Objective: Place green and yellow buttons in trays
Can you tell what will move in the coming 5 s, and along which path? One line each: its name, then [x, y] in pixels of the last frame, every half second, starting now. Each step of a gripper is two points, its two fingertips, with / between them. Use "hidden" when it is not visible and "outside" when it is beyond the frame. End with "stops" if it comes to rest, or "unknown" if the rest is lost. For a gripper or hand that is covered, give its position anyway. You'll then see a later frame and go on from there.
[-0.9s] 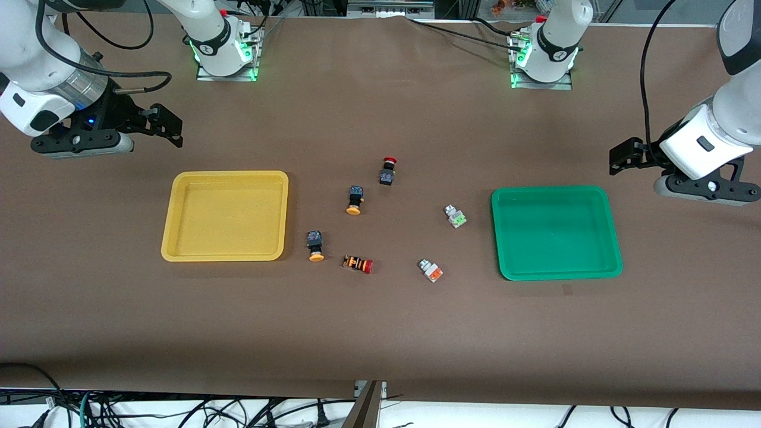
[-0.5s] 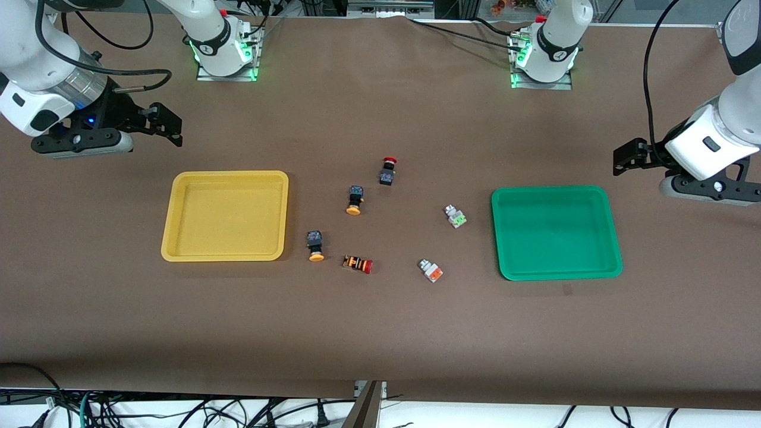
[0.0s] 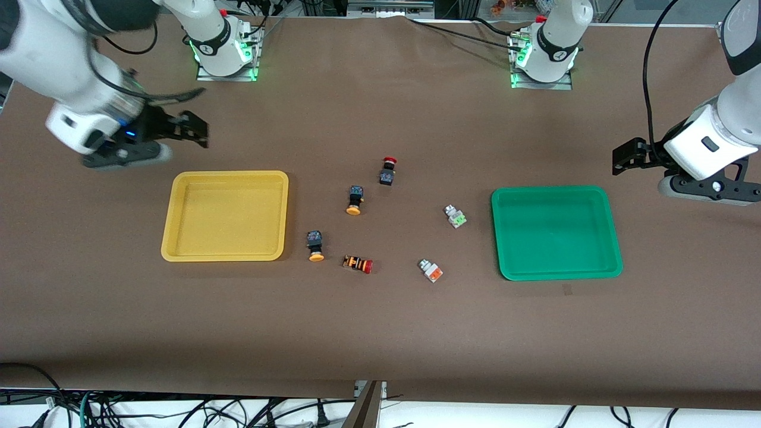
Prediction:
black button with yellow cap: [315, 246] [315, 246] [315, 246] [315, 246] [306, 248] [256, 240] [244, 231] [233, 223] [224, 216] stops
black button with yellow cap: [354, 200] [354, 200] [354, 200] [354, 200] [354, 200] [354, 200] [354, 200] [354, 200] [354, 200] [354, 200] [334, 206]
white and green button: [455, 216] [455, 216] [455, 216] [455, 216] [455, 216] hidden hidden hidden [521, 224] hidden hidden
robot's left gripper: [615, 171]/[663, 176] [582, 194]/[624, 200] [499, 228]/[534, 219] [449, 228]/[476, 214] [449, 220]/[462, 213] [468, 223]/[481, 217] [528, 229]/[543, 227] [513, 226]/[535, 226] [488, 249]/[523, 245] [439, 274]/[465, 257] [422, 274]/[447, 258]
robot's right gripper: [162, 152]/[205, 146] [256, 209]/[290, 204] [290, 229]/[321, 227] [304, 234]/[326, 233] [302, 237]/[315, 236] [236, 225]/[251, 223] [200, 210]/[219, 208] [237, 208]/[265, 208] [332, 199]/[358, 206] [348, 200]/[370, 207] [335, 206]/[349, 209]

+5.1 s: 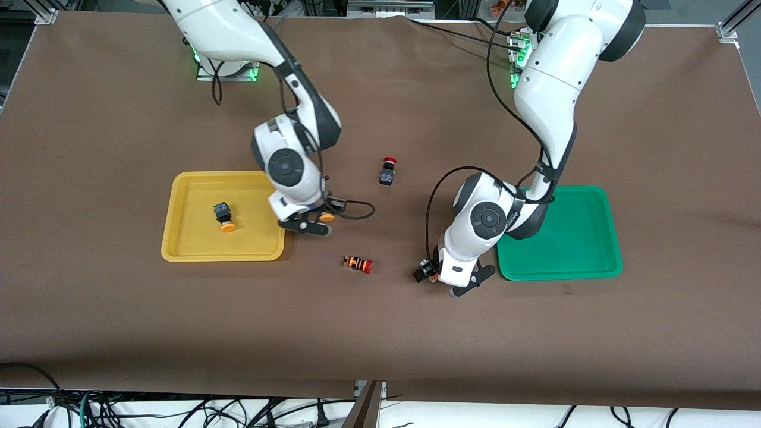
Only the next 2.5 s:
black button with yellow cap: [326, 208] [276, 213] [257, 215] stops
white and orange button: [430, 271] [431, 271] hidden hidden hidden [549, 248]
robot's left gripper: [420, 277]/[445, 262] [424, 278]/[436, 270] [469, 268]/[484, 264] [554, 251]/[570, 254] [543, 252]/[573, 258] [585, 230]/[630, 239]
robot's right gripper: [319, 208]/[333, 211] [248, 218]/[263, 218] [246, 217]/[270, 217] [222, 214]/[257, 214] [179, 175]/[219, 172] [157, 159]/[198, 154]

